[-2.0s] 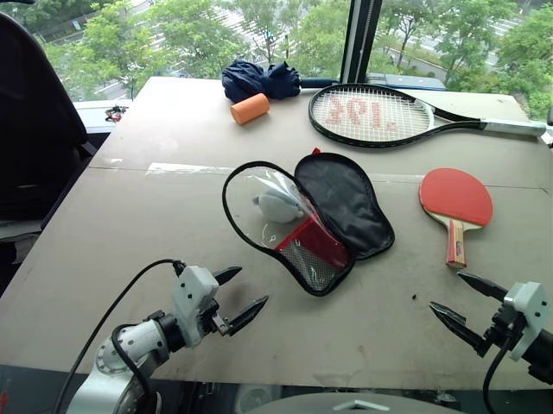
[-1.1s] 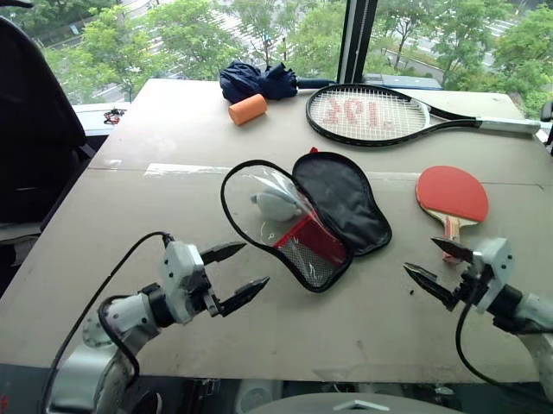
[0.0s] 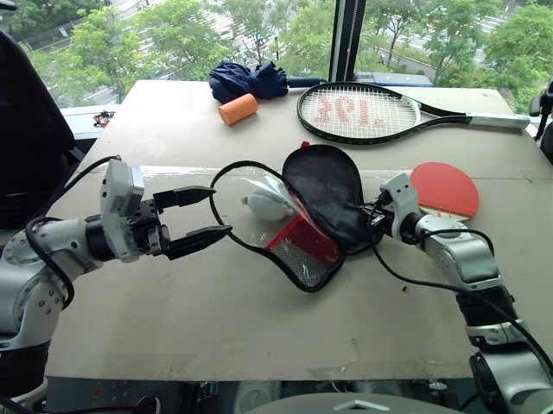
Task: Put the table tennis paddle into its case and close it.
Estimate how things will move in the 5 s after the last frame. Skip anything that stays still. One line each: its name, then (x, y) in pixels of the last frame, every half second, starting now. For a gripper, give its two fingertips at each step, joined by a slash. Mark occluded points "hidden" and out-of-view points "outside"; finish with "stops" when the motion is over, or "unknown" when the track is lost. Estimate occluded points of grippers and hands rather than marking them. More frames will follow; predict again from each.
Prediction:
red table tennis paddle: (448, 205) (448, 205) (448, 205) (448, 205) (442, 201) (374, 166) (339, 198) (351, 206) (346, 208) stops
red and black paddle case: (296, 215) (310, 227) (312, 230) (312, 230) (312, 230) (303, 231) stops
left gripper: (215, 191)/(232, 228) (233, 185)/(247, 226) (254, 183)/(262, 227) (273, 173)/(275, 223) (269, 171)/(270, 221) (238, 167)/(245, 210) (223, 172)/(232, 212) (231, 165)/(237, 207) (231, 163)/(236, 205) stops
right gripper: (363, 205)/(358, 208) (382, 226)/(376, 229) (432, 196)/(415, 199) (456, 223)/(427, 226) (450, 230)/(439, 233) (397, 204)/(385, 210) (365, 231)/(353, 236) (375, 243)/(364, 248) (369, 244)/(357, 249) (366, 246)/(354, 251) (377, 228)/(351, 241)

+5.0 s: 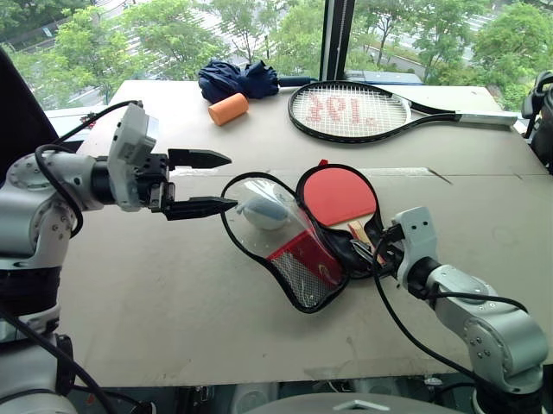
red table tennis paddle: (344, 210) (344, 210) (346, 210) (353, 211) (353, 211) (353, 211) (353, 211) (353, 213) (348, 221) (354, 232) (359, 237)
red and black paddle case: (305, 235) (306, 235) (313, 234) (325, 231) (346, 224) (358, 220) (358, 220) (357, 222) (352, 230) (357, 243) (363, 248)
blue-grey plush zipper charm: (265, 211) (266, 211) (271, 211) (280, 212) (278, 214) stops
left gripper: (232, 161)/(239, 203) (223, 191)/(235, 224) (210, 221)/(228, 245) (278, 207)/(289, 242) (318, 180)/(334, 212) (333, 148)/(348, 182) (293, 178)/(303, 218) (274, 159)/(286, 200) (275, 158)/(288, 199) (276, 159)/(289, 200) (281, 162)/(292, 203)
right gripper: (377, 228)/(351, 241) (412, 220)/(381, 243) (429, 231)/(405, 269) (440, 229)/(418, 269) (454, 216)/(427, 258) (443, 211)/(416, 252) (423, 206)/(393, 227) (400, 214)/(376, 216) (387, 222)/(375, 224) (386, 236)/(379, 238) (385, 242)/(379, 245)

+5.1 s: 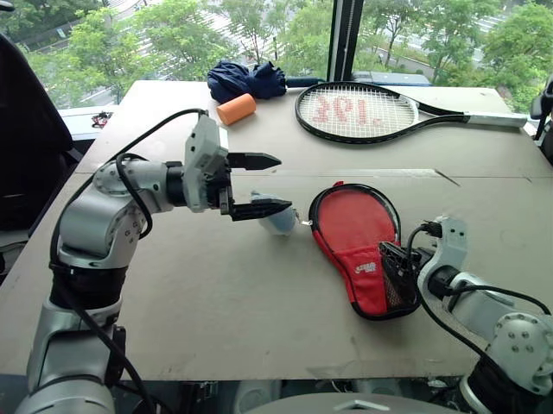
red table tennis paddle: (359, 237) (359, 237) (356, 238) (344, 240) (343, 240) (343, 240) (343, 240) (343, 240) (343, 240) (347, 237) (351, 238)
red and black paddle case: (364, 249) (364, 249) (359, 250) (344, 252) (343, 252) (343, 252) (343, 252) (343, 252) (343, 252) (346, 250) (350, 250)
blue-grey plush zipper charm: (275, 215) (275, 215) (275, 214) (276, 213) (276, 213) (277, 213) (280, 212) (286, 213) (284, 185) (305, 173) (329, 156)
left gripper: (282, 162)/(292, 204) (282, 166)/(293, 207) (283, 168)/(294, 210) (283, 168)/(294, 210) (274, 176)/(285, 216) (247, 184)/(263, 214) (255, 190)/(271, 214) (277, 203)/(286, 218) (277, 177)/(283, 184) (303, 163)/(308, 169) (331, 148)/(335, 154)
right gripper: (385, 242)/(378, 246) (425, 241)/(406, 250) (404, 264)/(401, 275) (382, 271)/(380, 278) (394, 230)/(379, 269) (347, 229)/(328, 264) (347, 235)/(328, 268) (347, 235)/(327, 267) (348, 235)/(326, 267) (349, 233)/(327, 263) (351, 233)/(326, 262)

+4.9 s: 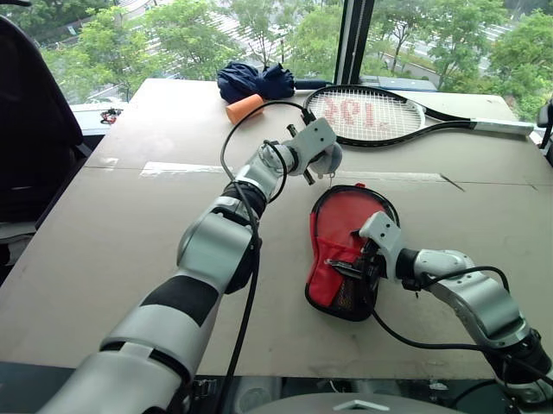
blue-grey plush zipper charm: (325, 157) (356, 153) (390, 160) (395, 167) (404, 183) (398, 184) (404, 183) (419, 179) (431, 214) (429, 251) (423, 307)
left gripper: (327, 148)/(331, 154) (359, 145)/(364, 151) (390, 145)/(396, 152) (399, 121)/(417, 134) (350, 171)/(361, 184) (348, 200)/(357, 217) (348, 201)/(357, 217) (349, 201)/(359, 218) (350, 201)/(359, 219) stops
right gripper: (351, 233)/(327, 262) (350, 232)/(326, 261) (349, 231)/(325, 260) (347, 230)/(323, 260) (353, 237)/(328, 264) (397, 185)/(367, 208) (403, 171)/(386, 175) (418, 172)/(413, 175) (430, 207)/(425, 210) (427, 243)/(422, 248) (425, 302)/(418, 314)

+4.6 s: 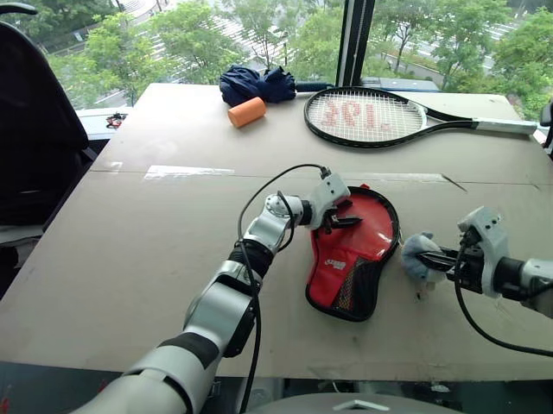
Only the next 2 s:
blue-grey plush zipper charm: (423, 260) (423, 319) (423, 359) (426, 327) (432, 308)
left gripper: (353, 203)/(362, 220) (353, 204)/(363, 221) (352, 205)/(361, 222) (343, 204)/(353, 220) (327, 203)/(338, 220)
right gripper: (421, 251)/(416, 255) (426, 314)/(418, 329) (432, 353)/(421, 377) (438, 295)/(420, 321) (453, 247)/(427, 269)

